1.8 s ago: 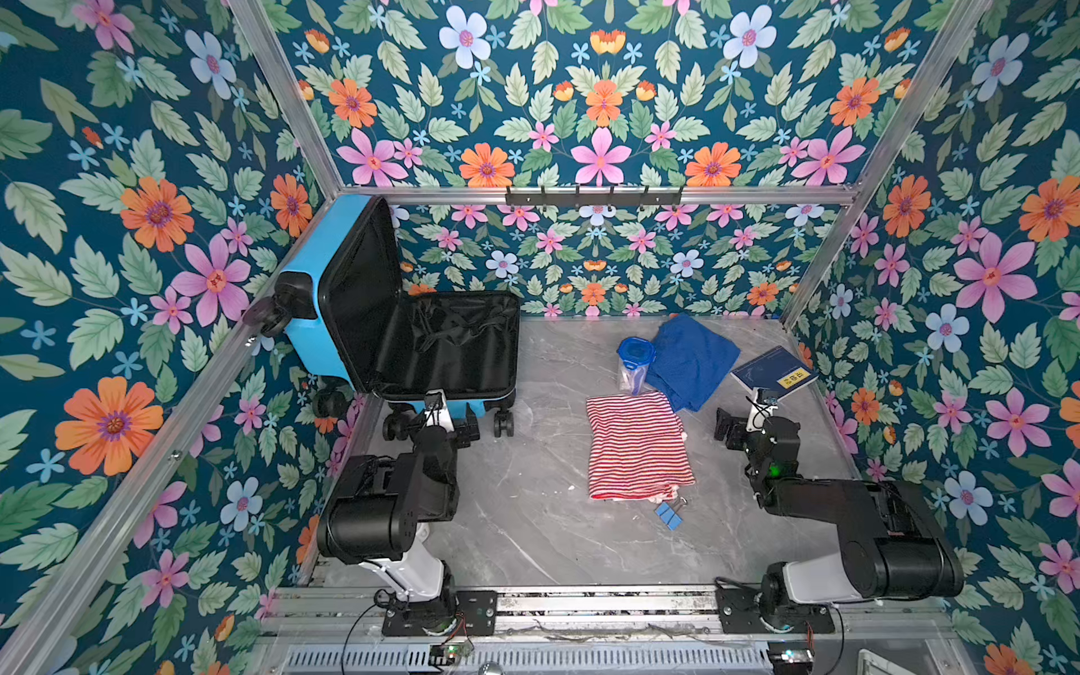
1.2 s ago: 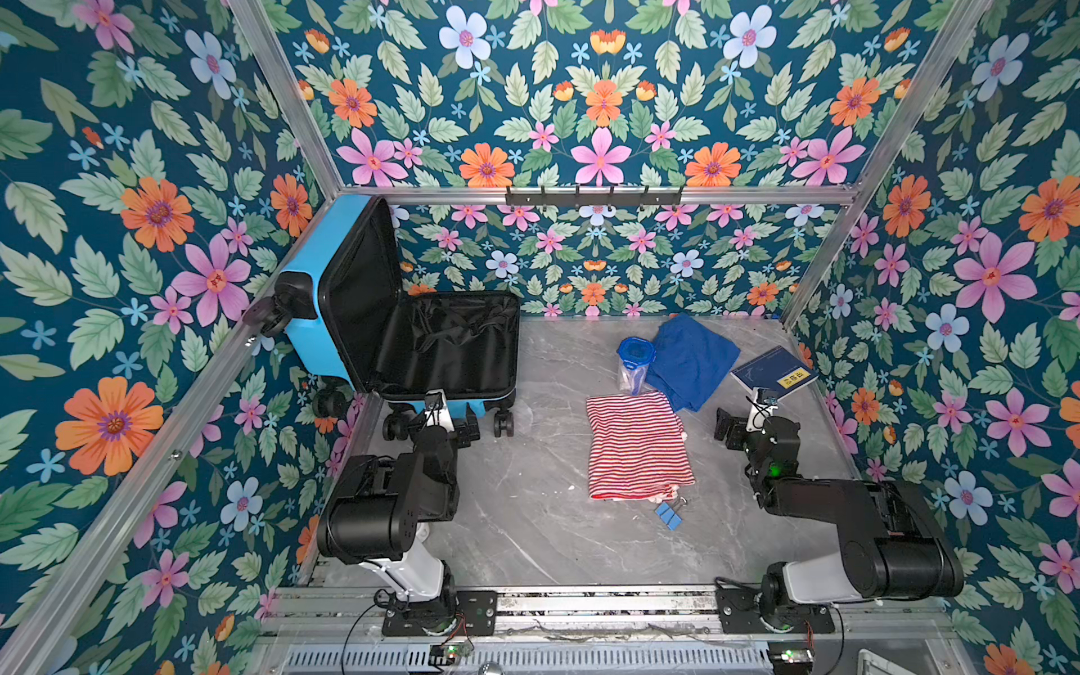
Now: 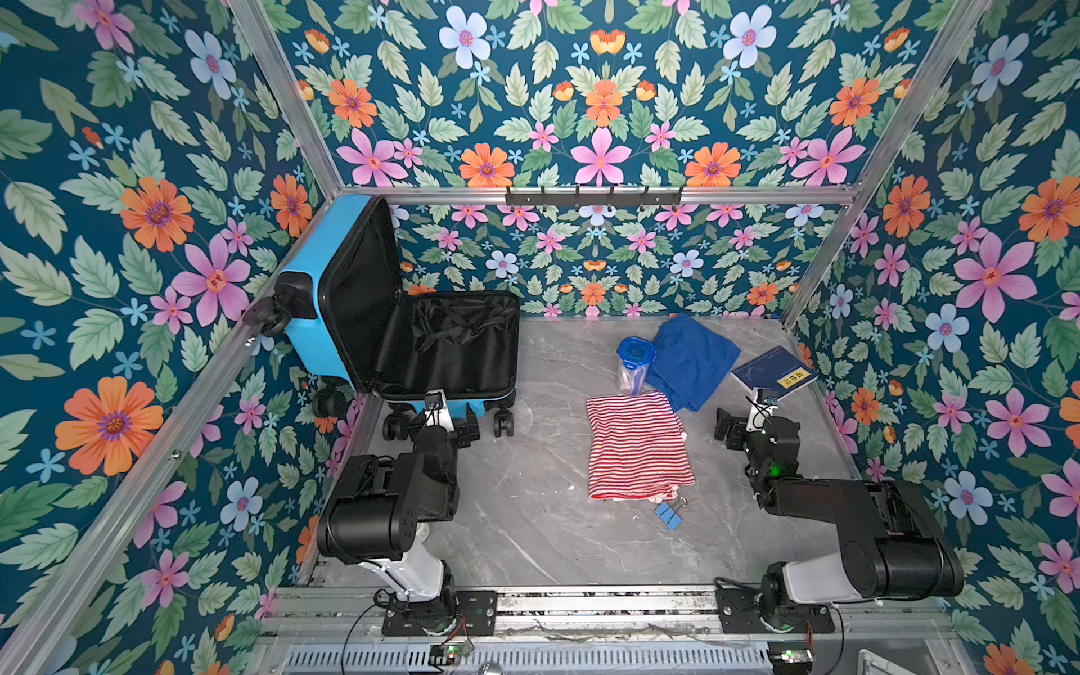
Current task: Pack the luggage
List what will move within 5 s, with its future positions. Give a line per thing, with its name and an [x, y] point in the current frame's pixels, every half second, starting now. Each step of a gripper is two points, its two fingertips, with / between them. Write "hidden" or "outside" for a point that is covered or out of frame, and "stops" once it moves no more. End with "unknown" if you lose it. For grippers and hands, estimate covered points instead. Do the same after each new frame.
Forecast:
red and white striped shirt: [638, 445] [638, 445] [638, 445] [638, 445] [638, 445] [638, 445] [619, 447] [601, 453] [582, 459] stops
robot's left gripper: [423, 412]/[464, 406] [421, 410]/[462, 403] [407, 385]/[450, 370] [444, 374]/[476, 357] [534, 448]/[566, 438] [550, 453]/[576, 438] [527, 444]/[555, 429] [500, 454]/[527, 434] [510, 458]/[534, 441] [518, 458]/[538, 444] [540, 470]/[545, 468]
robot's right gripper: [719, 411]/[759, 415] [720, 410]/[760, 415] [747, 386]/[791, 397] [730, 419]/[755, 440] [679, 438]/[702, 455] [671, 433]/[696, 446] [648, 444]/[658, 447] [610, 465]/[623, 468] [613, 452]/[648, 459] [629, 452]/[656, 461] [615, 444]/[631, 450]

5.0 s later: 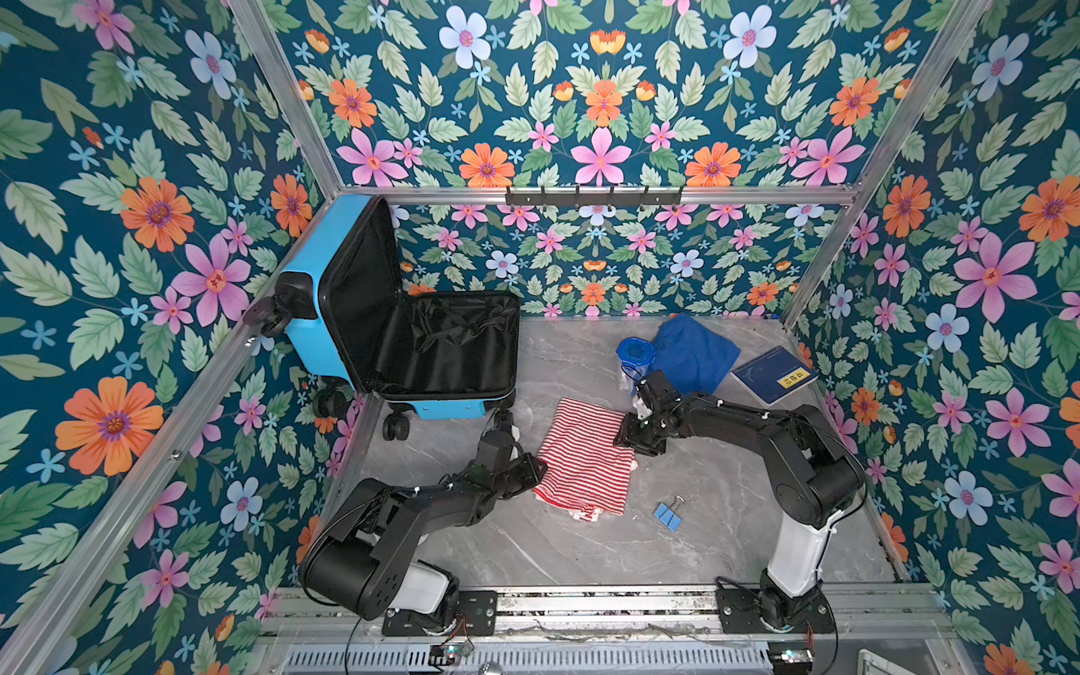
red and white striped shirt: [586, 459] [582, 476] [580, 477] [579, 478] [578, 474] [582, 467] [586, 464] [586, 464] [586, 464] [588, 462] [584, 429]
robot's left gripper: [540, 470]/[545, 468] [549, 511]/[563, 506] [521, 468]/[545, 462] [547, 433]/[561, 429] [541, 452]/[554, 448] [522, 483]/[541, 476] [519, 440]/[549, 435] [533, 424]/[561, 427] [540, 420]/[566, 426] [561, 430]/[568, 433] [573, 390]/[573, 390]
robot's right gripper: [615, 444]/[631, 450] [587, 433]/[615, 442] [608, 441]/[637, 448] [585, 512]/[616, 514] [588, 495]/[618, 502] [607, 467]/[638, 476] [612, 459]/[646, 466] [634, 479]/[668, 490] [630, 483]/[664, 495] [628, 480]/[661, 492] [622, 458]/[653, 469]

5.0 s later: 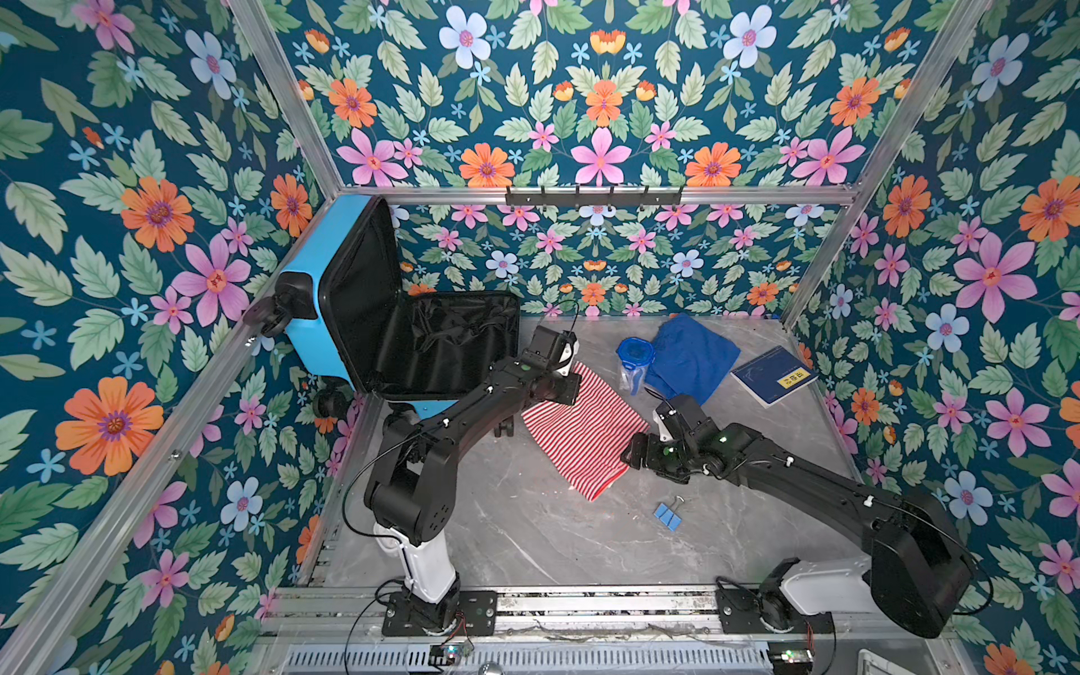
red and white striped shirt: [584, 429] [555, 391] [515, 366] [486, 351] [472, 356] [459, 363] stops
robot's left gripper: [573, 390]/[573, 390] [547, 350]/[548, 350] [492, 323]/[493, 323] [453, 320]/[454, 320] [421, 330]/[422, 330] [385, 345]/[413, 344] [417, 338]/[447, 332] [509, 401]/[536, 394] [534, 437]/[557, 430] stops
robot's right gripper: [622, 458]/[653, 469] [614, 451]/[646, 460] [607, 452]/[640, 459] [600, 448]/[633, 454] [603, 450]/[636, 457] [610, 451]/[644, 458] [660, 404]/[692, 422] [698, 378]/[723, 402] [693, 388]/[713, 411] [694, 389]/[702, 399] [714, 406]/[715, 407]

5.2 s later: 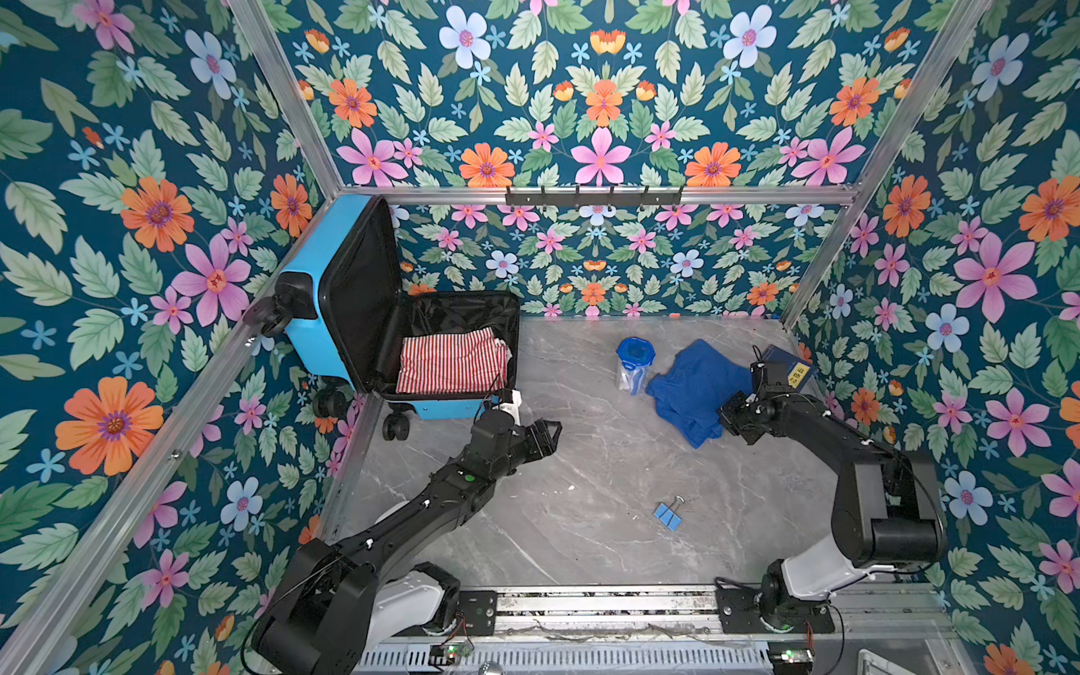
blue folded shirt: [700, 391] [683, 415] [655, 425] [614, 435] [609, 442] [613, 445] [613, 445] [610, 445] [605, 443] [578, 416] [545, 384]
robot's left gripper: [537, 433]/[560, 426] [539, 434]/[561, 427] [535, 445]/[559, 436] [536, 455]/[558, 441] [544, 465]/[563, 448] [547, 460]/[564, 444] [555, 453]/[572, 439] [564, 449]/[579, 439] [571, 444]/[571, 444] [561, 403]/[562, 403] [533, 365]/[534, 365]
robot's right gripper: [720, 420]/[721, 421] [692, 449]/[693, 450] [647, 457]/[648, 458] [600, 467]/[601, 468] [578, 468]/[602, 480] [653, 423]/[680, 445] [659, 431]/[679, 444] [651, 440]/[660, 447] [643, 445]/[652, 451] [636, 438]/[657, 453] [628, 440]/[651, 454]

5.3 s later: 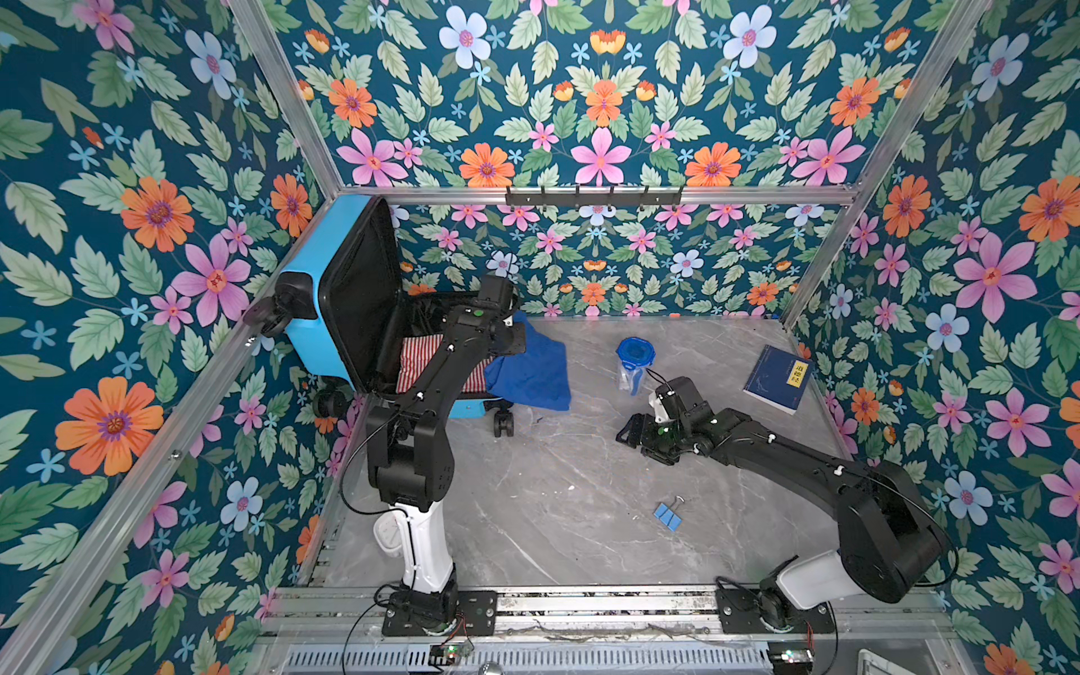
blue folded shirt: [525, 364] [489, 346] [469, 356] [457, 359] stops
robot's left gripper: [511, 344]/[512, 344] [457, 334]/[458, 334] [430, 347]/[432, 347] [391, 350]/[416, 348] [421, 334]/[448, 331] [444, 330]/[483, 321] [469, 351]/[499, 339] [479, 390]/[507, 378] [481, 392]/[509, 379] [485, 393]/[513, 381] [511, 403]/[540, 394]
robot's right gripper: [617, 438]/[641, 450] [583, 430]/[607, 439] [573, 428]/[598, 437] [577, 429]/[603, 438] [614, 391]/[644, 403] [650, 349]/[684, 364] [637, 336]/[673, 345] [623, 343]/[661, 345] [624, 359]/[662, 353] [623, 359]/[661, 353] [628, 375]/[666, 367]

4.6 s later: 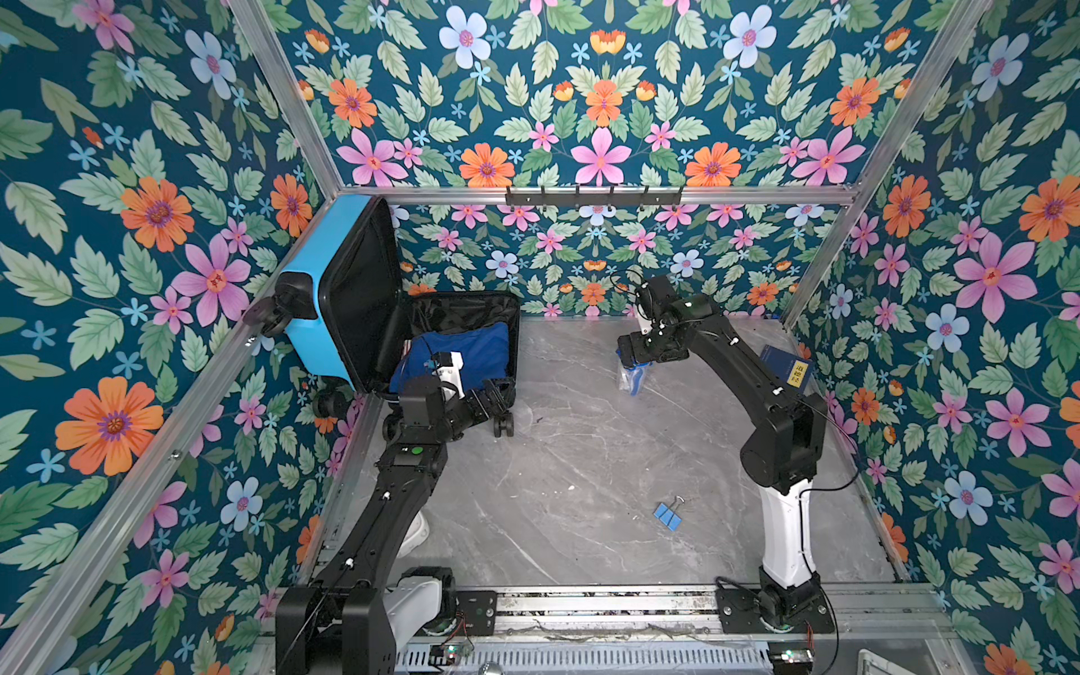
clear container with blue lid: [634, 364] [633, 364] [633, 363] [632, 363] [631, 363] [634, 365] [631, 371] [619, 378] [601, 384] [576, 401] [573, 409]
robot's left gripper: [485, 393]/[513, 381] [519, 408]/[549, 400] [525, 406]/[555, 398] [526, 408]/[556, 400] [527, 408]/[557, 401] [526, 411]/[557, 403] [526, 410]/[557, 402] [492, 384]/[525, 374] [488, 401]/[519, 392] [464, 409]/[494, 395] [461, 409]/[492, 394]
robot's right gripper: [624, 361]/[663, 355] [628, 376]/[666, 367] [626, 362]/[663, 354] [624, 356]/[660, 349] [616, 353]/[651, 349] [617, 354]/[650, 350] [614, 354]/[646, 350] [602, 361]/[635, 357] [587, 363]/[621, 359] [551, 388]/[585, 377] [552, 397]/[585, 388]

